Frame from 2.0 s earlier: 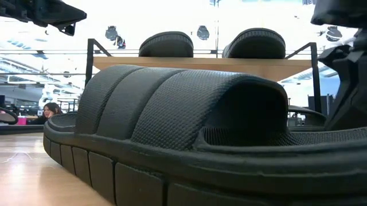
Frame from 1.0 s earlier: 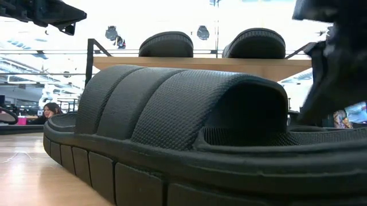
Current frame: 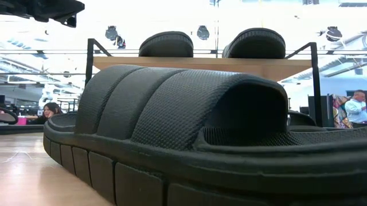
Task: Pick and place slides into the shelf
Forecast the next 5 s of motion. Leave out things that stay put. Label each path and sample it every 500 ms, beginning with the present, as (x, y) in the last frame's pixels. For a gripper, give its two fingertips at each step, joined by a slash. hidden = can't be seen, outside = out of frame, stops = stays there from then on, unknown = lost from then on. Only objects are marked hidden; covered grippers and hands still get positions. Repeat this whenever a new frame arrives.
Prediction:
robot's left gripper: (83, 8)/(81, 8) (83, 7)/(82, 6) (84, 4)/(83, 3) (84, 5)/(83, 4) (84, 9)/(83, 8) (89, 16)/(88, 16) (72, 18)/(70, 18) outside (35, 43)/(30, 43) (40, 32)/(36, 31) (29, 31)/outside
robot's right gripper: outside outside (298, 25)/(298, 25) (303, 28)/(303, 28) (296, 33)/(296, 33) (295, 38)/(295, 38) (291, 45)/(291, 45) (290, 45)/(290, 45) (303, 20)/(302, 20) (281, 15)/(279, 17) (283, 16)/(282, 18)

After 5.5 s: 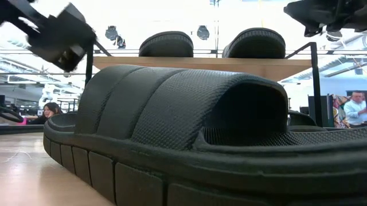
black slide sandal: (212, 140) (213, 138) (212, 139) (214, 122) (221, 49) hidden hidden hidden hidden hidden (82, 3)
robot's left gripper: (88, 36)/outside (140, 80)/outside (168, 111)/(148, 53) (155, 80)/(144, 68) outside outside outside outside outside outside outside
robot's right gripper: (286, 9)/(284, 11) (290, 2)/(287, 5) (290, 1)/(287, 4) (290, 1)/(287, 4) (290, 1)/(287, 4) outside/(287, 3) outside outside outside outside outside

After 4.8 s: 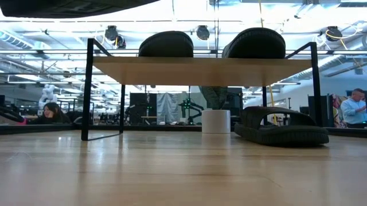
black slide sandal: (75, 2) (92, 4) (110, 6) (118, 7) (119, 8) (120, 8) (118, 6) (122, 8) (159, 17) (201, 35) (195, 74)
robot's right gripper: outside outside outside outside outside outside outside outside outside outside (211, 66)/(211, 66)

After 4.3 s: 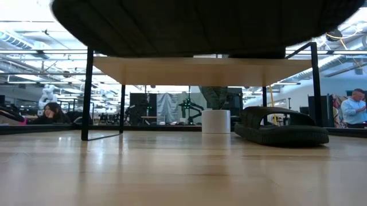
black slide sandal: (204, 20) (198, 58) (192, 97) (188, 113) (183, 123) (181, 125) (181, 125) (177, 126) (170, 126) (169, 126) (167, 126)
robot's right gripper: outside (233, 40)/(233, 40) (195, 76)/(195, 76) (201, 95)/(201, 95) (199, 120)/(199, 116) (190, 109)/(189, 98) (225, 87)/(225, 86) (236, 124)/(236, 124) (213, 120)/(213, 120) (208, 118)/(208, 118) (208, 120)/(208, 120)

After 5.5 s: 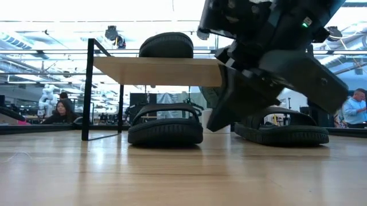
robot's left gripper: outside outside outside outside outside outside outside outside (18, 29)/(18, 29) (42, 52)/(41, 52) (113, 72)/(112, 72)
robot's right gripper: (208, 120)/(208, 120) (205, 122)/(205, 122) (222, 64)/(222, 64) outside outside outside outside outside outside outside outside

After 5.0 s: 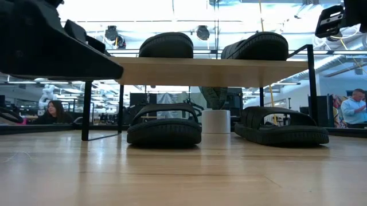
robot's left gripper: (113, 72)/(112, 72) (145, 82)/(145, 82) (144, 95)/(144, 95) (152, 106)/(152, 106) (157, 125)/(157, 125) (169, 138)/(169, 138) (168, 143)/(168, 143) (150, 98)/(150, 98) outside outside (83, 10)/(83, 10)
robot's right gripper: outside outside outside outside outside outside outside outside outside outside (302, 18)/(302, 18)

